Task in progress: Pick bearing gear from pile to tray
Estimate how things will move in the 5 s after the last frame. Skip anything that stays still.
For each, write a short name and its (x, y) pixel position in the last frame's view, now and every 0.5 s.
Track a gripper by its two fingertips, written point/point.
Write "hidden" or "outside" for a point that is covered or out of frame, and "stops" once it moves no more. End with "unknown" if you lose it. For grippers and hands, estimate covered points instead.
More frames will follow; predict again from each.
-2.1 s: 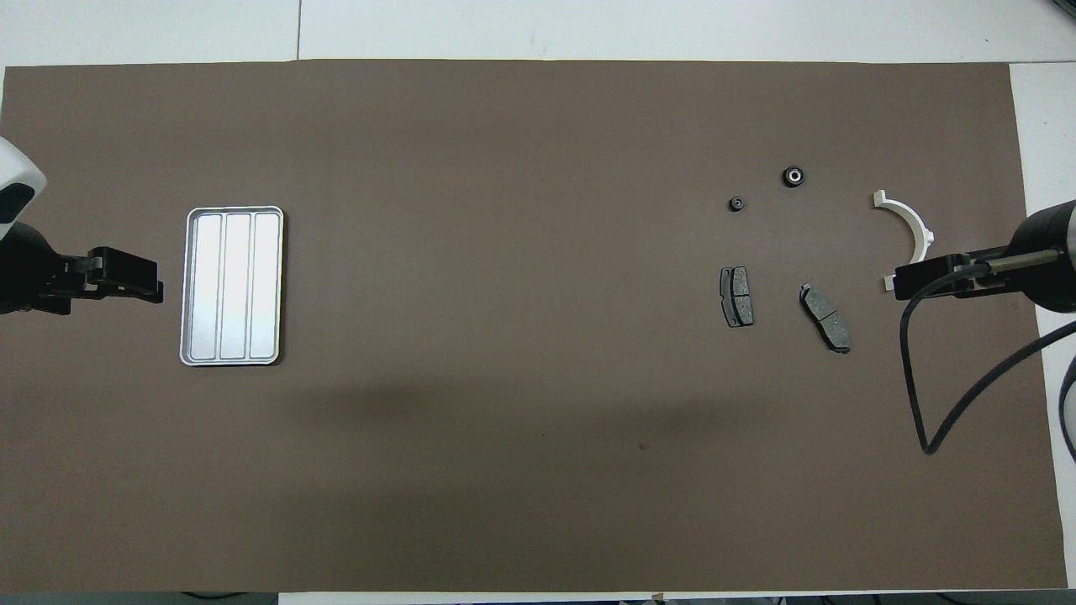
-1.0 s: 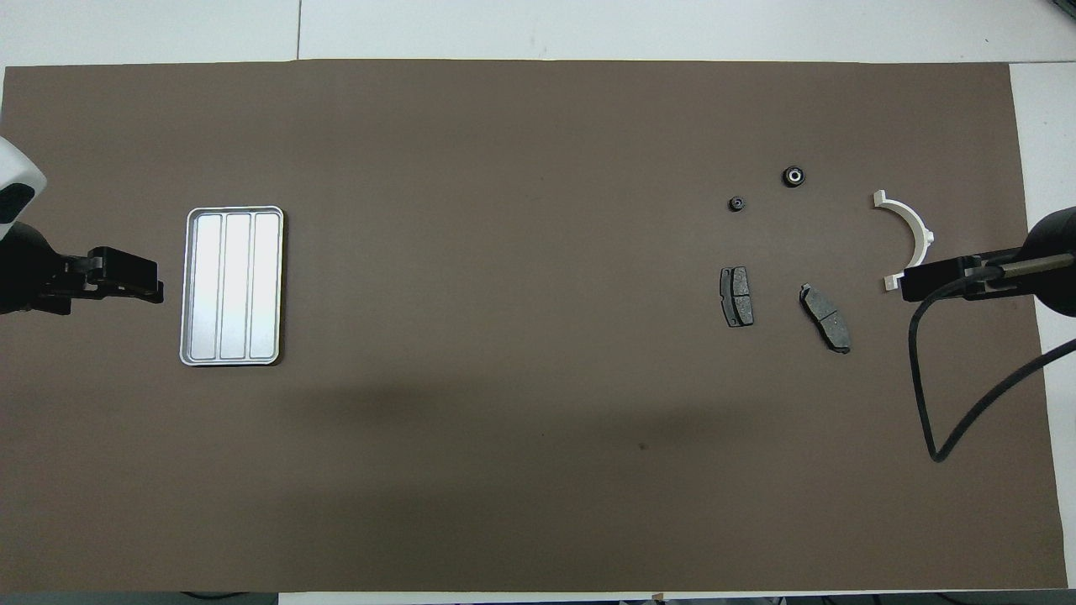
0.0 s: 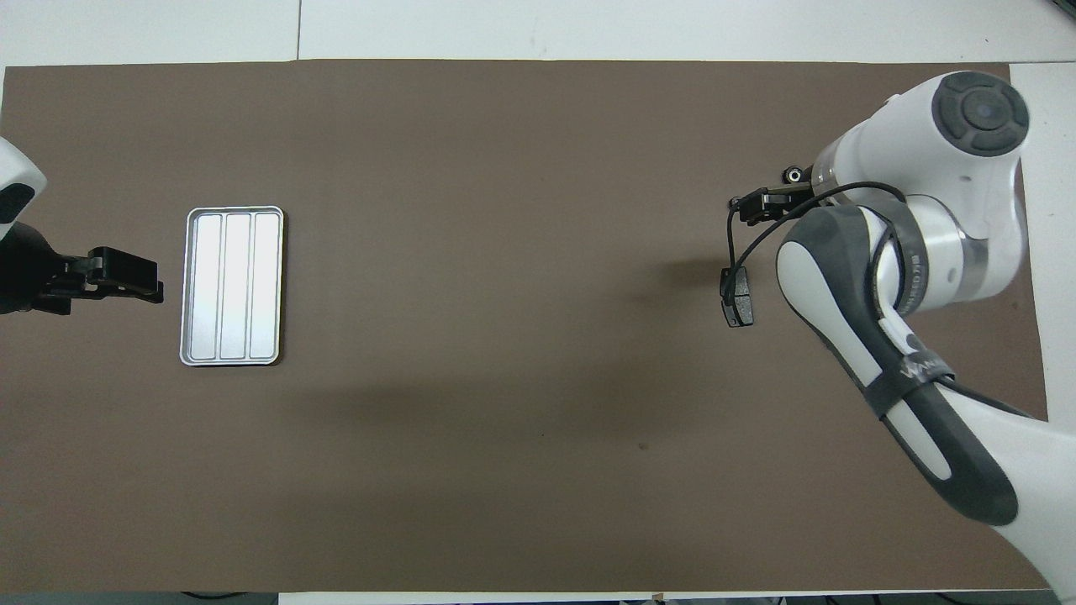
robot's right gripper: (822, 216)/(755, 218) (781, 198)/(722, 198) (764, 194)/(707, 190) (767, 201)/(711, 198) (759, 205)/(712, 202) (758, 203)/(726, 201) (752, 203)/(737, 201) (765, 200)/(749, 199) (609, 236)/(590, 231) (490, 283)/(475, 275) (482, 298)/(469, 291)

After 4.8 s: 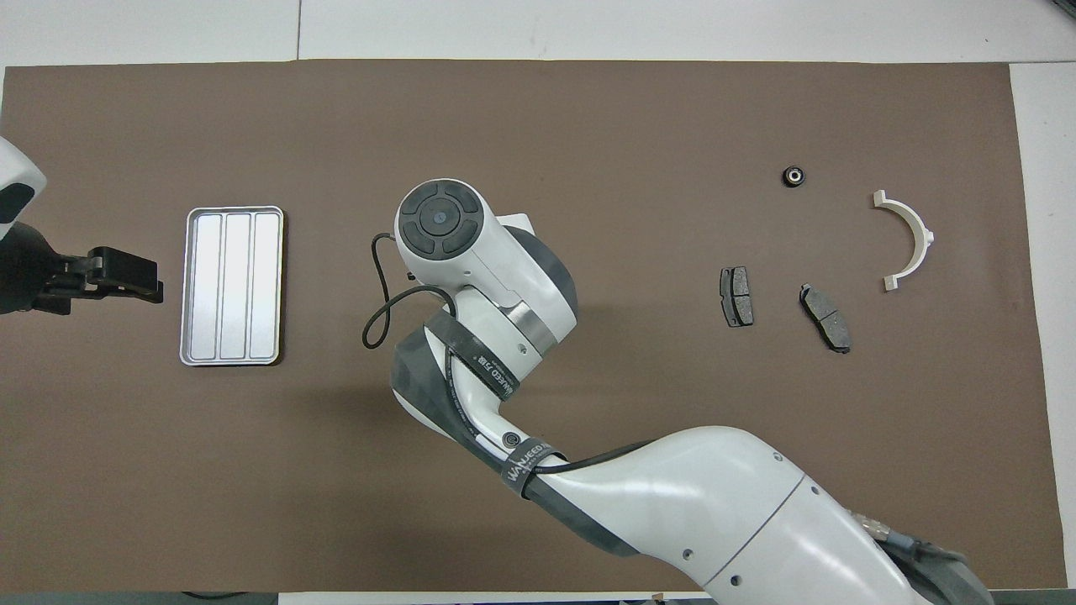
small black bearing gear: hidden hidden hidden (482, 304) (482, 304) hidden hidden hidden (377, 299) (243, 317) (223, 330)
robot's left gripper: (152, 291)/(64, 303) (152, 291)/(64, 303) (182, 290)/(95, 304) (391, 276)/(324, 301) (489, 289)/(437, 316) (493, 285)/(449, 311) (496, 293)/(455, 316) (481, 299)/(469, 307) (399, 292)/(384, 299) (238, 313)/(222, 315) (219, 327)/(203, 326)
robot's right gripper: (478, 296)/(465, 289) (486, 302)/(473, 295) (526, 298)/(485, 276) (734, 187)/(663, 175) (845, 167)/(780, 162) (832, 176)/(774, 173) (821, 178)/(764, 176) (819, 181)/(763, 179) (817, 180)/(766, 179) (816, 178)/(771, 177) (801, 177)/(780, 176)

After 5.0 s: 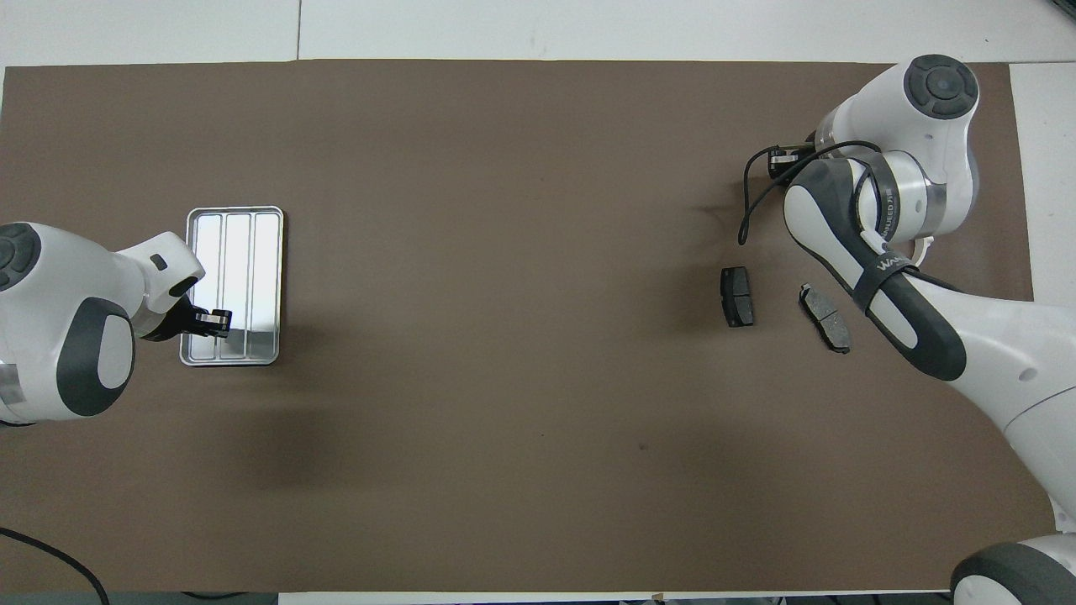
robot's left gripper: (219, 327)/(204, 326) (231, 326)/(217, 325) (244, 328)/(207, 327) (229, 314)/(167, 314) (245, 309)/(181, 312) (263, 306)/(200, 313) (353, 289)/(292, 306) (488, 281)/(434, 307) (514, 281)/(466, 305) stops
robot's right gripper: (801, 177)/(780, 176) (817, 184)/(795, 185) (697, 230)/(668, 228) (538, 278)/(514, 269) (504, 301)/(485, 292) (514, 297)/(487, 285) (573, 246)/(520, 213) (645, 221)/(584, 201) (759, 193)/(693, 195) (890, 196)/(816, 207) (989, 265)/(898, 277)

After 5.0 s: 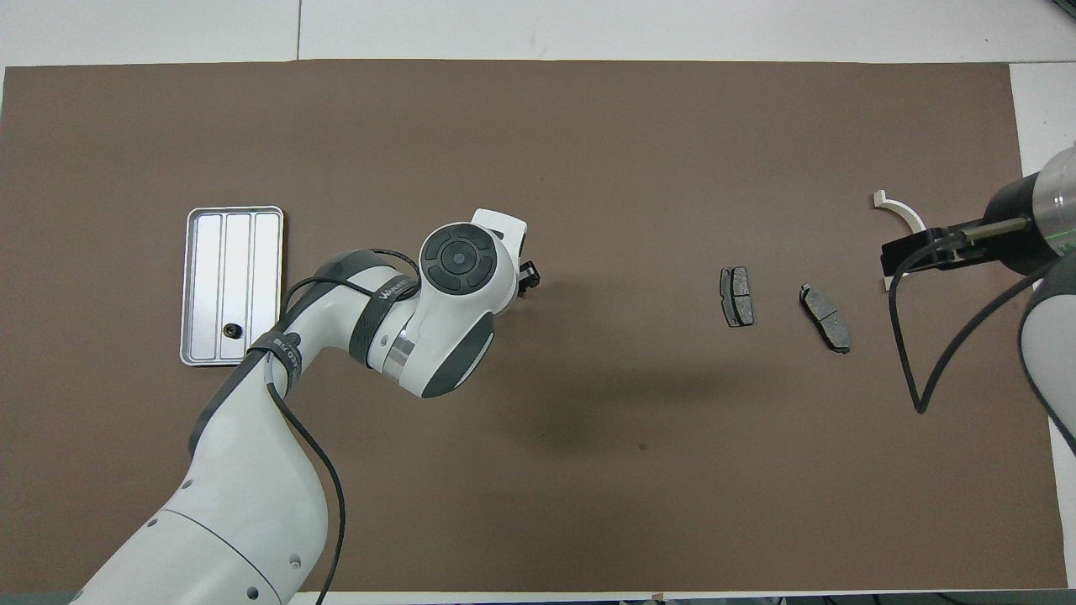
larger black bearing gear: hidden hidden hidden (284, 255) (238, 265) (233, 276) stops
robot's left gripper: (512, 287)/(472, 309) (504, 289)/(483, 301) (442, 269)/(421, 279) (284, 250)/(260, 255) (237, 269)/(214, 270) (238, 272)/(215, 273) (240, 272)/(204, 275) (179, 287)/(105, 294) (161, 303)/(80, 309) (200, 303)/(119, 302) (171, 297)/(83, 297)

